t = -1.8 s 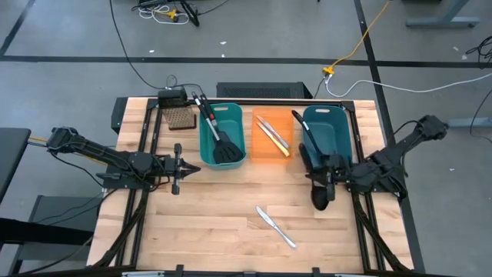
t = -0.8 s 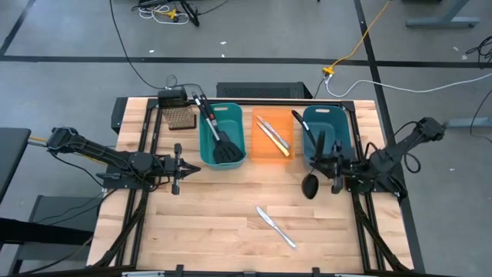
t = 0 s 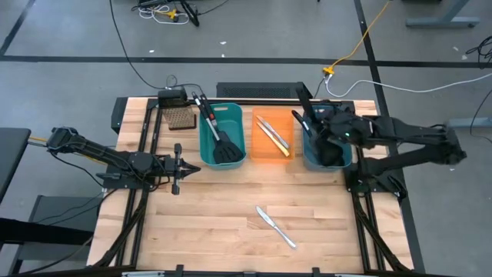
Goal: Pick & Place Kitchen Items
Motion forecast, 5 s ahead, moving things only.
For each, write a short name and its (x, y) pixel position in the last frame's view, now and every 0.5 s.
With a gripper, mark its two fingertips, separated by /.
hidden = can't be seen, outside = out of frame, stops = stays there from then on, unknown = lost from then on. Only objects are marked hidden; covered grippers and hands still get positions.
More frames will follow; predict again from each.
robot's right gripper: (309, 123)/(311, 120) (307, 132)/(310, 129) (305, 119)/(306, 118) (302, 118)/(303, 117) (308, 118)/(310, 117) (310, 122)/(311, 121) (312, 125)/(313, 124) (310, 126)/(313, 125) (307, 122)/(312, 120) (306, 108)/(310, 105) (329, 107)/(329, 107)

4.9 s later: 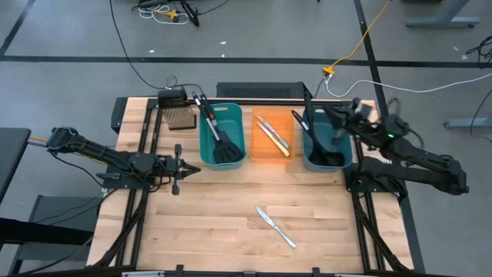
robot's right gripper: (321, 106)/(321, 106) (344, 120)/(344, 120) (326, 146)/(326, 146) (323, 153)/(323, 153) (307, 167)/(307, 167) (290, 197)/(290, 196) (278, 227)/(279, 225) (283, 245)/(287, 235) (285, 245)/(290, 235) (290, 243)/(295, 234) (292, 239)/(298, 230)

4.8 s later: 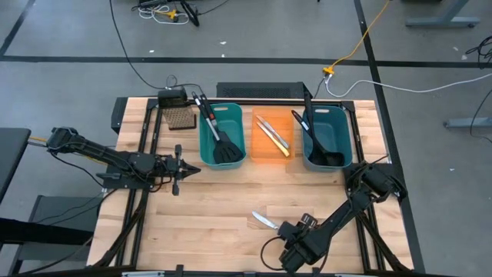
silver table knife: (276, 227) (276, 228) (275, 229) (275, 229) (276, 229) (288, 230) (292, 229) (294, 227) (289, 225) (276, 223) (264, 221)
robot's left gripper: (201, 170)/(201, 171) (201, 170)/(201, 171) (206, 186)/(206, 186) (221, 216)/(221, 217) (223, 218)/(223, 218) (220, 223)/(220, 224) (219, 226)/(218, 226) (219, 220)/(219, 220) (217, 219)/(216, 219) (217, 218)/(216, 219) (219, 213)/(218, 213)
robot's right gripper: (291, 242)/(296, 233) (292, 235)/(297, 226) (289, 228)/(294, 219) (277, 231)/(281, 221) (265, 231)/(267, 221) (280, 228)/(282, 218) (291, 228)/(291, 217) (304, 224)/(304, 213) (304, 223)/(302, 215) (292, 224)/(292, 220) (276, 222)/(276, 217)

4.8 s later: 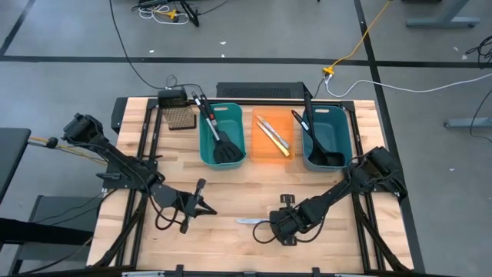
silver table knife: (264, 222) (262, 219) (259, 214) (256, 210) stops
robot's left gripper: (217, 214)/(217, 214) (226, 215)/(226, 215) (230, 213)/(230, 213) (228, 208)/(228, 208) stops
robot's right gripper: (279, 223)/(279, 219) (275, 221)/(275, 216) (271, 217)/(271, 213) (269, 214)/(269, 210) (268, 214)/(268, 209) (267, 214)/(267, 209) (267, 215)/(267, 208) (276, 219)/(278, 210) (277, 218)/(278, 210) (275, 215)/(277, 208) (275, 213)/(276, 209)

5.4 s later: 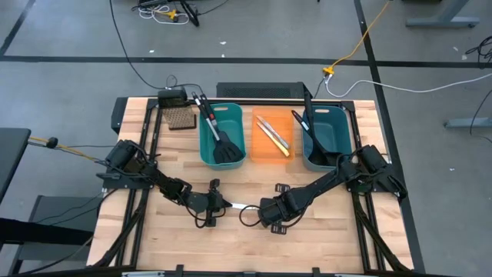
silver table knife: (255, 209) (255, 207) (253, 206) (250, 199) (248, 192) (270, 162) (281, 136) (274, 121) (270, 122) (271, 128) (272, 133)
robot's left gripper: (229, 206)/(229, 206) (227, 209)/(227, 210) (219, 203)/(219, 203) (208, 194)/(208, 194) (204, 189)/(204, 189) stops
robot's right gripper: (274, 212)/(274, 208) (275, 212)/(275, 208) (273, 212)/(273, 208) (271, 211)/(272, 207) (264, 199)/(265, 195) (276, 170)/(277, 166) (287, 153)/(289, 150) (280, 136)/(283, 134) (283, 141)/(286, 139) (282, 146)/(284, 144) (281, 147)/(284, 145)

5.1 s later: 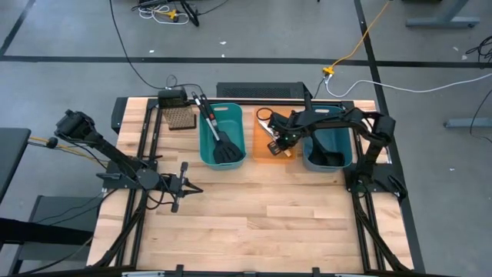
robot's left gripper: (204, 191)/(204, 192) (204, 191)/(204, 192) (204, 191)/(204, 191) (202, 177)/(202, 177) (198, 163)/(198, 163) (191, 160)/(191, 160) stops
robot's right gripper: (280, 147)/(283, 146) (278, 146)/(286, 141) (286, 130)/(292, 124) (306, 132)/(306, 131) (309, 148)/(309, 147) (315, 150)/(315, 150) (312, 153)/(312, 153) stops

